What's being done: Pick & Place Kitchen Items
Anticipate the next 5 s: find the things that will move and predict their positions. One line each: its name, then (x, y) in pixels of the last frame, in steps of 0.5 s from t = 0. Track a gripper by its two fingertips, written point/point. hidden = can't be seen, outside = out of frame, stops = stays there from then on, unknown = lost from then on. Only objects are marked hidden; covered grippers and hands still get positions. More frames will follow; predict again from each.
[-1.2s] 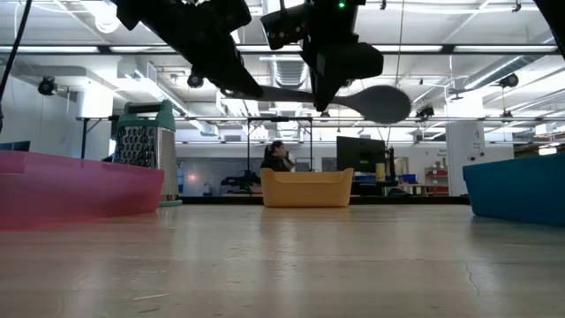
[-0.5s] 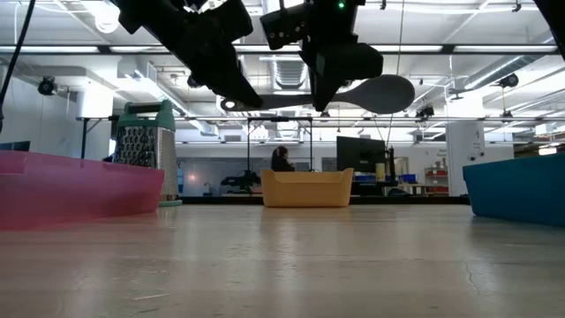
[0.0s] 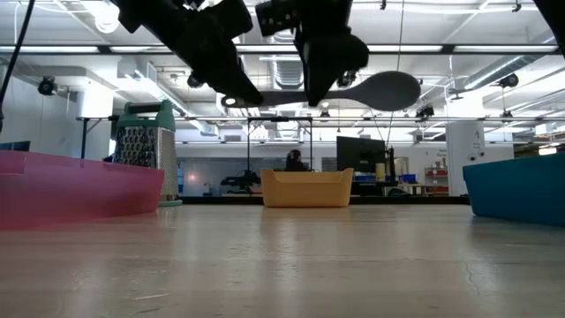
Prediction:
gray serving spoon: (324, 95) (263, 104) (182, 92) (113, 62) (80, 92) (42, 120) (16, 135) hidden hidden hidden hidden
robot's left gripper: (262, 104)/(261, 102) (216, 99)/(216, 98) (135, 79)/(135, 77) (59, 33)/(60, 27) outside outside outside outside outside (262, 48)/(263, 34) (287, 56)/(287, 47)
robot's right gripper: (313, 104)/(310, 95) (302, 6)/(305, 5) outside (354, 10)/(354, 9) (372, 35)/(372, 32) (376, 38)/(375, 35) (374, 37)/(374, 35) (369, 34)/(369, 33) (323, 51)/(323, 51) (331, 55)/(330, 56) (333, 32)/(333, 32)

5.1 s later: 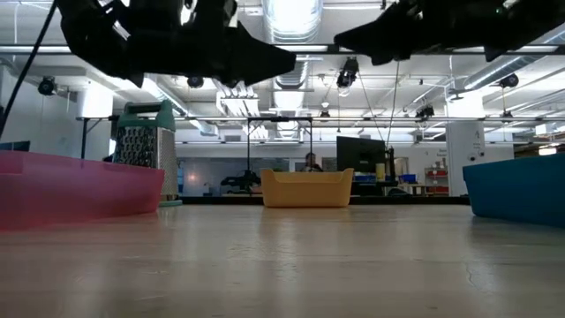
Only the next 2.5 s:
robot's left gripper: (292, 64)/(293, 56) (296, 79)/(300, 73) stops
robot's right gripper: (333, 40)/(333, 40) (337, 58)/(337, 58) stops

